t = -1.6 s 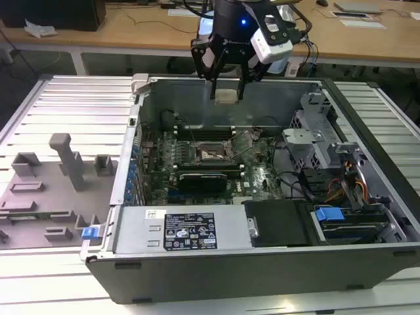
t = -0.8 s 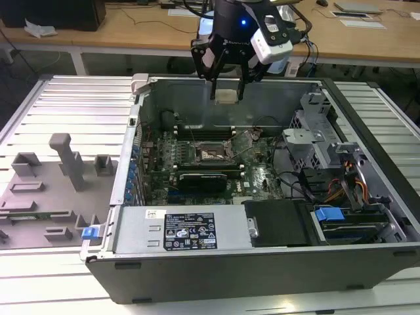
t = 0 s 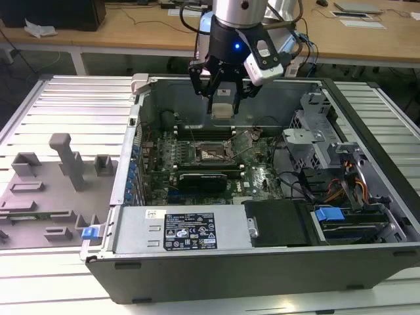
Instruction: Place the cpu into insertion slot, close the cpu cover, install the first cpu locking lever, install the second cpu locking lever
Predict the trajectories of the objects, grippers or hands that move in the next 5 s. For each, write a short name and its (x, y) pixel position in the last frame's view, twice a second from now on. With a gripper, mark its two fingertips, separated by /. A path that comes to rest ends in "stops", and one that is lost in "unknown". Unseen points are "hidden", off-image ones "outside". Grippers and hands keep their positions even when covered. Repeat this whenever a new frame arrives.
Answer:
square silver CPU: (222, 111) (222, 115) (221, 119) (220, 123) (219, 126) (219, 128) stops
gripper: (233, 111)/(211, 110) (232, 117)/(210, 116) (231, 121)/(210, 120) (230, 124)/(209, 123) (229, 127)/(209, 126) (229, 129)/(209, 127) (230, 131)/(210, 128) (230, 132)/(210, 128) (231, 134)/(212, 128) stops

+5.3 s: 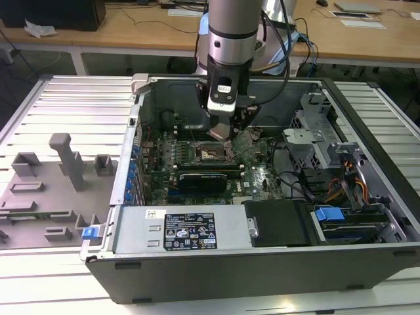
square silver CPU: (220, 132) (220, 133) (220, 134) (220, 135) (221, 135) (222, 135) (223, 136) (223, 137) (222, 140) (221, 142) (220, 145)
gripper: (231, 138)/(215, 128) (231, 139)/(217, 128) (231, 140)/(218, 128) (230, 141)/(219, 129) (230, 142)/(221, 129) (229, 144)/(222, 130) (228, 145)/(224, 131) (227, 147)/(225, 133) (226, 152)/(224, 138) (224, 155)/(222, 141) (222, 155)/(220, 141)

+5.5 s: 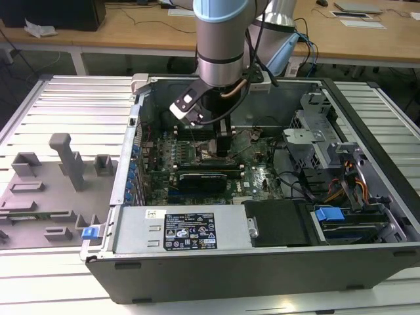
gripper: (222, 155)/(220, 141) (220, 155)/(219, 141) (219, 155)/(217, 141) (217, 155)/(216, 142) (215, 156)/(214, 143) stops

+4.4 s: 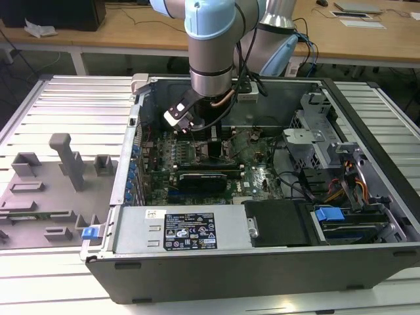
gripper: (214, 160)/(213, 144) (214, 159)/(213, 144) (215, 157)/(213, 141) (215, 157)/(213, 142) (214, 152)/(214, 147) (213, 150)/(213, 150) (212, 150)/(212, 150) (212, 145)/(212, 144) (213, 139)/(213, 139) (214, 137)/(214, 136) (218, 136)/(218, 136)

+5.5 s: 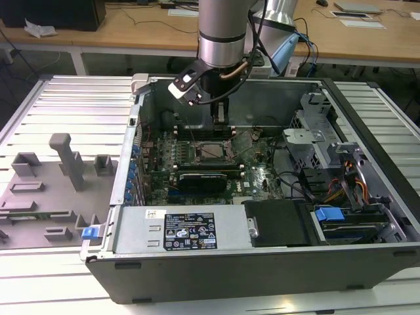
gripper: (218, 136)/(218, 136) (218, 136)/(218, 136) (218, 136)/(218, 136) (218, 135)/(218, 135) (220, 135)/(220, 135) (226, 135)/(226, 135) (231, 135)/(231, 135) (237, 135)/(237, 135) (243, 135)/(243, 135) (251, 135)/(251, 135) (260, 135)/(260, 135)

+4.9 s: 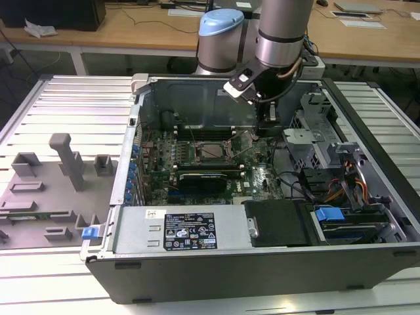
metal CPU socket cover: (240, 143) (240, 143) (240, 143) (240, 143) (240, 143) (239, 143) (236, 142) (235, 141) (234, 141) stops
gripper: (259, 135)/(259, 135) (260, 135)/(260, 135) (260, 136)/(260, 136) (259, 138)/(259, 138) (259, 140)/(259, 140) (257, 141)/(256, 140) (249, 141)/(249, 140) (244, 140)/(244, 140) (243, 140)/(243, 140) (241, 140)/(241, 140) (236, 140)/(236, 140)

